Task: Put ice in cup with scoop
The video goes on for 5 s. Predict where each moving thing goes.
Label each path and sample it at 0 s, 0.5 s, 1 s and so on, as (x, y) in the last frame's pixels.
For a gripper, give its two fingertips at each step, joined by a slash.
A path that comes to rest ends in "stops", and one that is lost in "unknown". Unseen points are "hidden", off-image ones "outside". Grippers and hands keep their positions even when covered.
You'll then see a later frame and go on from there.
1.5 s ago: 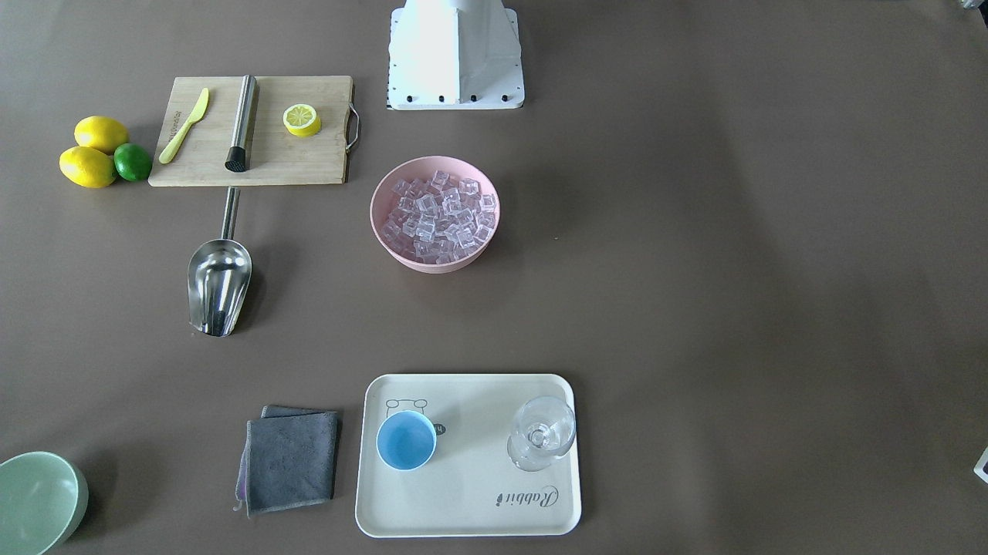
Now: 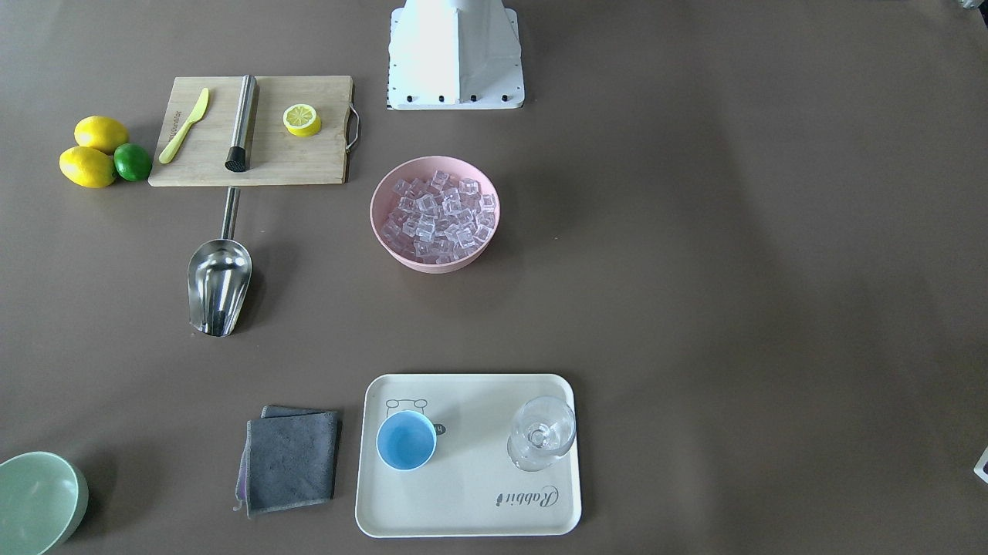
robot's left gripper: outside outside outside outside outside outside outside/(936, 180) (887, 223)/(840, 183) (789, 234)/(755, 186) (702, 236)/(682, 188) (616, 242)/(605, 194)
robot's right gripper: outside outside outside outside (89, 204)/(22, 212) (194, 206)/(132, 210) (230, 206)/(172, 208) (257, 210)/(203, 212) (262, 214)/(210, 216) (257, 214)/(220, 216) (245, 213)/(233, 214)

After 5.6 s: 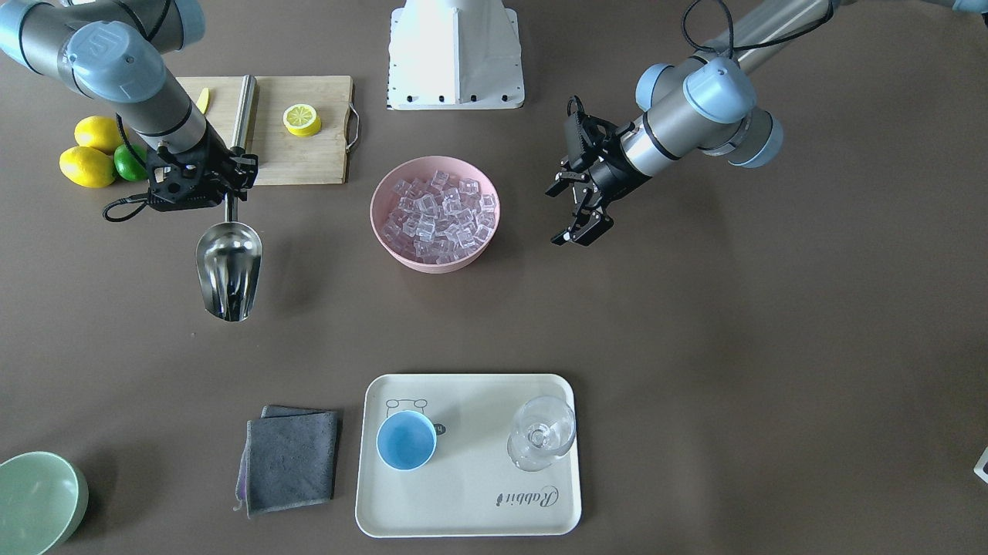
metal scoop: (230, 254) (205, 244) (180, 233) (165, 220) (244, 185) (311, 157) (341, 147) (361, 144) (366, 150) (371, 158) (380, 171)
robot's left gripper: (551, 243)/(545, 198) (538, 243)/(534, 199) (537, 245)/(532, 200) (533, 244)/(529, 200) (532, 244)/(528, 200) (536, 231)/(533, 188) (548, 222)/(543, 181) stops
robot's right gripper: (243, 199)/(231, 200) (185, 181)/(170, 184) (137, 176)/(120, 183) (128, 135)/(112, 142) (175, 103)/(161, 111) (249, 81)/(238, 90) (295, 77)/(285, 86) (288, 72)/(281, 83) (299, 85)/(293, 96) (315, 106)/(309, 117) (326, 118)/(320, 129)

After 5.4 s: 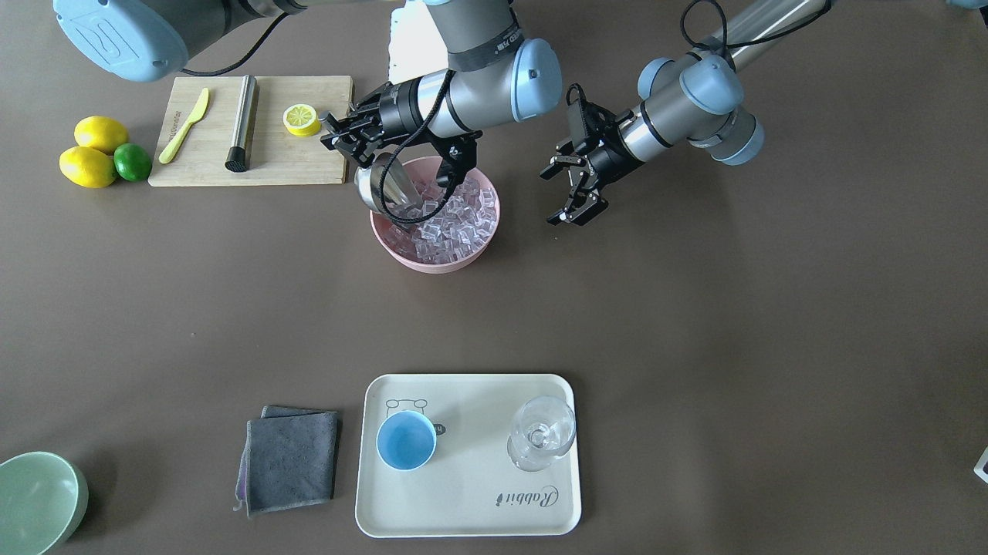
metal scoop: (387, 182) (397, 194) (395, 199) (389, 202) (392, 199) (396, 196) (399, 194) stops
robot's left gripper: (544, 222)/(537, 180) (539, 229)/(529, 186) (528, 234)/(516, 192) (521, 244)/(506, 204) (518, 245)/(503, 206) (514, 243)/(499, 204) (504, 239)/(490, 200) (503, 239)/(489, 199) (506, 237)/(492, 198) (510, 234)/(495, 195) (519, 230)/(503, 191)
robot's right gripper: (331, 131)/(325, 142) (336, 154)/(332, 165) (319, 164)/(315, 174) (315, 174)/(311, 184) (312, 178)/(308, 188) (316, 173)/(312, 183) (327, 169)/(323, 179) (335, 168)/(332, 179) (337, 166)/(334, 177) (336, 165)/(333, 176) (331, 173)/(328, 185)

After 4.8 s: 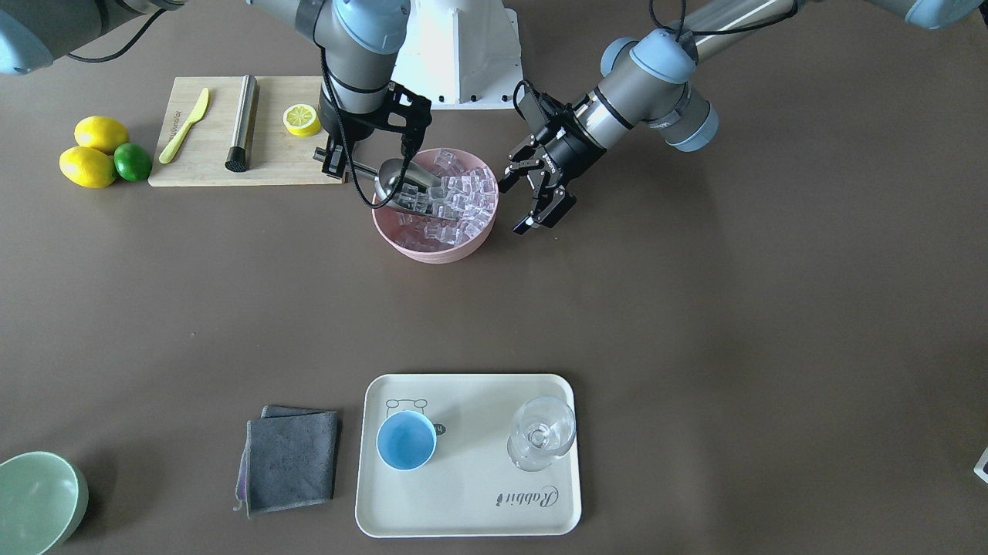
metal scoop: (401, 187) (400, 192) (399, 197) (401, 193) (405, 186) (409, 178) (413, 178) (416, 182) (419, 186) (401, 208) (378, 234)
clear ice cubes: (438, 199) (438, 202) (437, 204) (438, 200) (441, 192) (444, 183) (443, 183) (440, 186) (437, 189) (417, 215) (392, 246)
robot's left gripper: (512, 233)/(497, 194) (525, 225)/(509, 186) (527, 223)/(511, 184) (528, 223)/(511, 184) (531, 226)/(514, 187) (561, 232)/(540, 194) (609, 252)/(581, 213) (701, 266)/(666, 225) (827, 260)/(780, 221) (920, 245)/(868, 212) (955, 226)/(900, 205)
robot's right gripper: (333, 169)/(330, 180) (327, 179)/(324, 190) (325, 183)/(322, 195) (329, 184)/(326, 196) (333, 183)/(331, 195) (339, 179)/(338, 191) (345, 180)/(344, 192) (354, 184)/(352, 196) (359, 188)/(356, 200) (356, 196)/(351, 209) (323, 216)/(315, 228)

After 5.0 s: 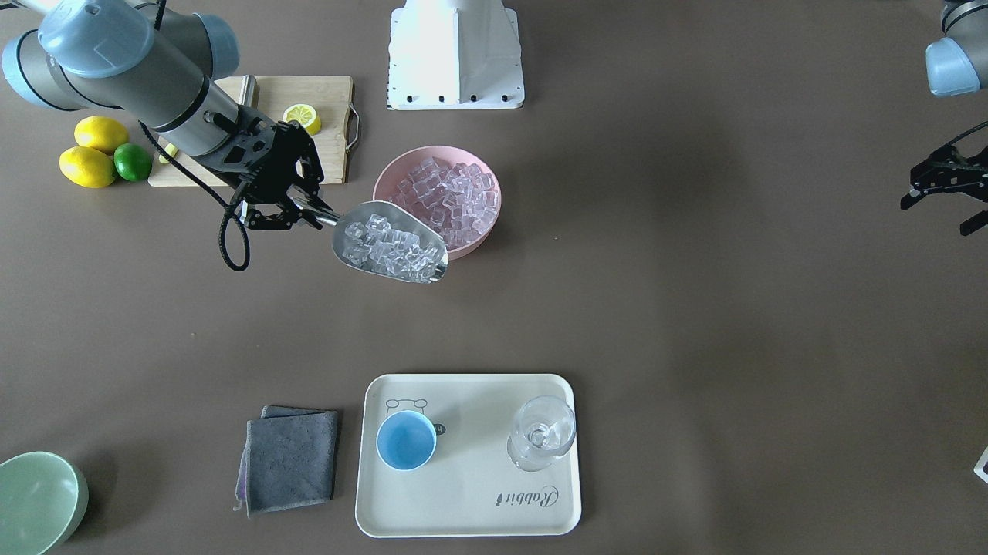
metal scoop: (377, 236) (370, 264) (360, 303) (351, 342) (365, 345) (371, 345) (362, 350) (337, 340) (285, 306) (233, 272) (183, 253)
clear ice cubes: (391, 248) (382, 277) (369, 315) (357, 354) (371, 364) (387, 384) (399, 421) (406, 444) stops
robot's left gripper: (957, 224)/(902, 204) outside/(960, 189) outside/(985, 181) outside outside outside stops
robot's right gripper: (321, 217)/(313, 229) (307, 236)/(293, 244) (301, 251)/(285, 257) (324, 262)/(308, 268) (340, 245)/(324, 252) (326, 254)/(310, 261) (322, 256)/(305, 263) (324, 255)/(308, 262) (304, 247)/(288, 254) (233, 199)/(216, 205) (187, 167)/(170, 170)

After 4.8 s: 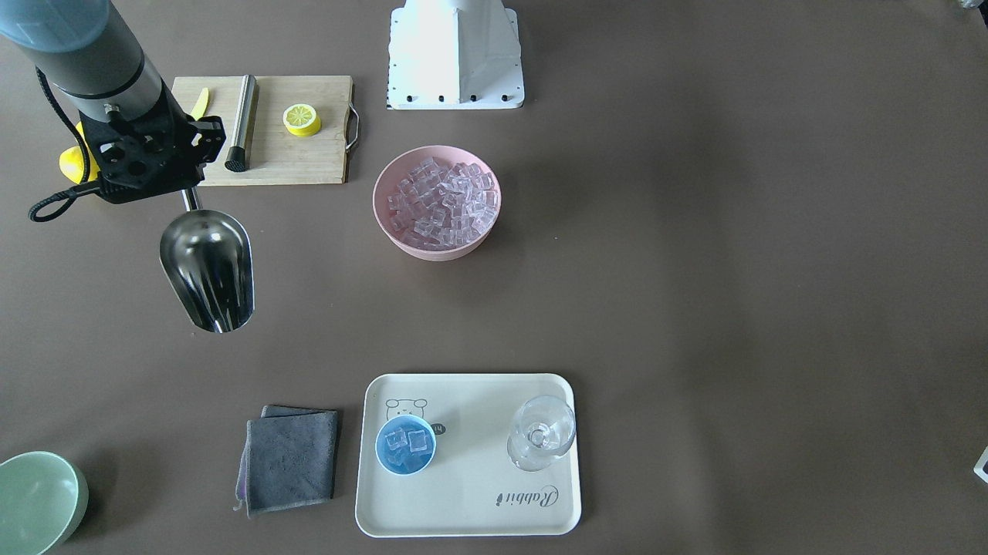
metal scoop: (205, 254) (159, 251) (155, 259) (174, 272) (199, 275) (208, 275) stops
robot's right gripper: (203, 177)/(187, 181) (174, 170)/(157, 172) (176, 194)/(161, 193) (222, 209)/(209, 210) (230, 215)/(218, 215) (233, 218)/(221, 219) (238, 217)/(214, 219) (247, 212)/(198, 216) (248, 208)/(197, 214) (225, 192)/(165, 201) (139, 200)/(73, 208)

